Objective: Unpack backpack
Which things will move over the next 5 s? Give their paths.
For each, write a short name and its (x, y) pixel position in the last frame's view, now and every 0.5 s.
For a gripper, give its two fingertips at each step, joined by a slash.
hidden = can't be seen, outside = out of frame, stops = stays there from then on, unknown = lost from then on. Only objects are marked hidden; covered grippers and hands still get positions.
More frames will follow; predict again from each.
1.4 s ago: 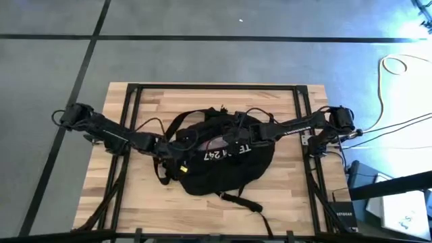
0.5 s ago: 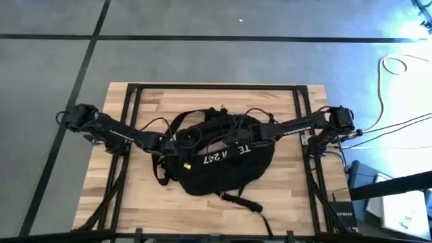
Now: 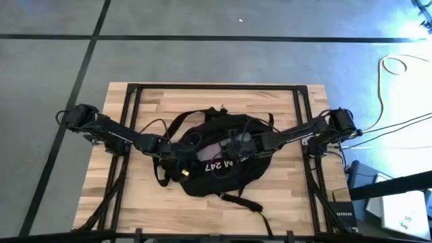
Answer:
translucent pouch with orange trim: (221, 153) (222, 155) (223, 158) (225, 161) (225, 161) (225, 161) (225, 158) (225, 155) (226, 153) stops
left gripper: (198, 154)/(197, 159) (200, 155)/(198, 159) (201, 155)/(199, 160) (202, 156)/(200, 161) (209, 161)/(207, 166) (217, 166)/(215, 170) (219, 161)/(217, 166) stops
right gripper: (220, 150)/(221, 154) (220, 160)/(221, 164) (220, 171)/(221, 174) (220, 181)/(221, 184) (220, 181)/(221, 184) (220, 181)/(221, 184) (220, 179)/(221, 182) (219, 176)/(222, 183) (219, 174)/(223, 185) (219, 171)/(224, 187) (218, 167)/(222, 181)

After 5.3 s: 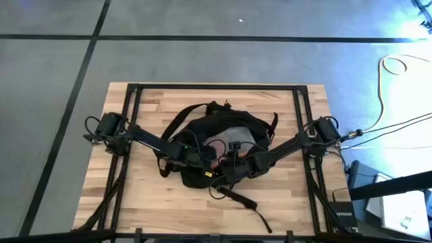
black backpack: (217, 148) (217, 146) (217, 144) (213, 139) (212, 136) (211, 136) (211, 132) (212, 127) (213, 122) stops
translucent pouch with orange trim: (225, 149) (223, 147) (221, 145) (214, 133) (209, 127) (209, 122) (215, 127) (223, 140) (230, 154) (235, 162) (236, 162)
left gripper: (217, 159)/(215, 164) (212, 163)/(210, 168) (208, 167)/(206, 171) (202, 166)/(203, 170) (203, 160)/(205, 164) (207, 151)/(208, 156) (205, 146)/(207, 155) (201, 141)/(206, 157) (197, 137)/(204, 159) (193, 140)/(205, 165) (212, 157)/(209, 169)
right gripper: (217, 164)/(220, 177) (217, 161)/(219, 169) (217, 156)/(218, 160) (214, 135)/(215, 139) (215, 121)/(216, 125) (227, 119)/(227, 122) (235, 129)/(235, 132) (236, 144)/(237, 146) (238, 159)/(239, 161) (240, 167)/(240, 169) (240, 167)/(240, 169)

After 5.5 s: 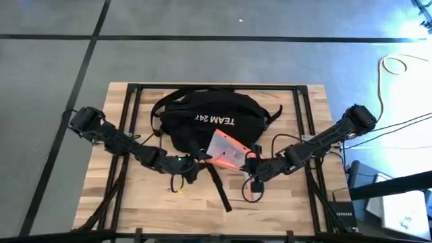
translucent pouch with orange trim: (236, 162) (236, 162) (236, 162) (236, 163) (237, 164) (237, 165) (238, 166) (236, 164) (234, 162) (232, 160) (228, 156)
left gripper: (212, 157)/(209, 164) (210, 159)/(209, 161) (210, 159)/(209, 161) (210, 160)/(209, 161) (210, 160)/(209, 162) (210, 161)/(209, 162) (210, 161)/(209, 162) (209, 154)/(208, 156) (208, 147)/(207, 148) (207, 138)/(207, 140) (205, 130)/(205, 132)
right gripper: (240, 167)/(240, 169) (240, 167)/(240, 169) (239, 161)/(238, 169) (231, 159)/(230, 167) (223, 157)/(223, 166) (217, 156)/(217, 164) (215, 156)/(216, 159) (218, 153)/(219, 156) (223, 150)/(223, 152) (227, 146)/(227, 148) (229, 152)/(230, 154)

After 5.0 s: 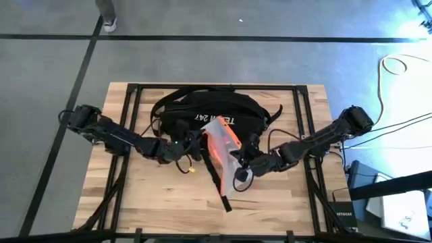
translucent pouch with orange trim: (228, 156) (228, 155) (226, 152) (224, 149) stops
right gripper: (229, 152)/(230, 154) (217, 163)/(217, 172) (220, 158)/(219, 166) (222, 153)/(220, 160) (223, 149)/(221, 155) (223, 148)/(220, 154) (221, 150)/(218, 154) (219, 152)/(215, 160) (219, 151)/(214, 160) (221, 146)/(216, 154) (224, 141)/(219, 149)

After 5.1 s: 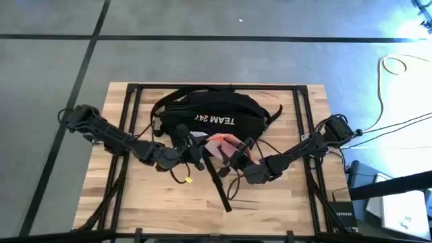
translucent pouch with orange trim: (223, 149) (223, 149) (221, 147) (215, 142) (208, 137) (203, 133) (200, 136) (200, 138) (198, 136) (196, 144) (196, 158)
left gripper: (210, 136)/(209, 138) (210, 136)/(209, 138) (208, 133)/(208, 135) (198, 122)/(199, 125) (183, 117)/(184, 119) (171, 113)/(173, 115) (169, 119)/(169, 122) (167, 121)/(168, 123) (164, 119)/(166, 121) (176, 135)/(177, 142) (185, 153)/(184, 167)
right gripper: (224, 140)/(219, 148) (223, 141)/(220, 146) (223, 146)/(221, 148) (229, 146)/(228, 148) (240, 146)/(238, 148) (248, 146)/(247, 148) (251, 144)/(250, 146) (250, 148)/(249, 151) (249, 151)/(247, 153) (252, 147)/(239, 158) (252, 147)/(236, 161)

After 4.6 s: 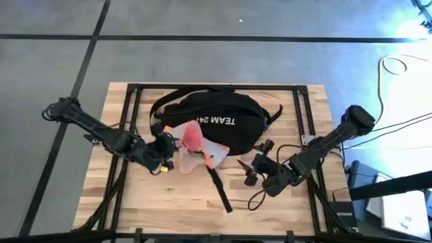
translucent pouch with orange trim: (195, 146) (196, 158) (196, 160) (196, 161) (196, 162) (197, 164) (196, 166) stops
left gripper: (180, 139)/(180, 147) (186, 152)/(185, 166) (190, 152)/(190, 164) (192, 151)/(194, 159) (191, 149)/(194, 157) (191, 150)/(194, 158) (186, 152)/(189, 161) (180, 163)/(183, 171) (184, 182)/(188, 184) (190, 189)/(193, 192) (188, 193)/(191, 196)
right gripper: (253, 146)/(237, 159) (246, 153)/(234, 168) (215, 180)/(219, 199) (189, 190)/(192, 207) (195, 179)/(196, 193) (202, 173)/(202, 179) (202, 170)/(203, 174) (201, 171)/(202, 174) (200, 167)/(201, 170) (202, 168)/(203, 171) (204, 175)/(205, 180)

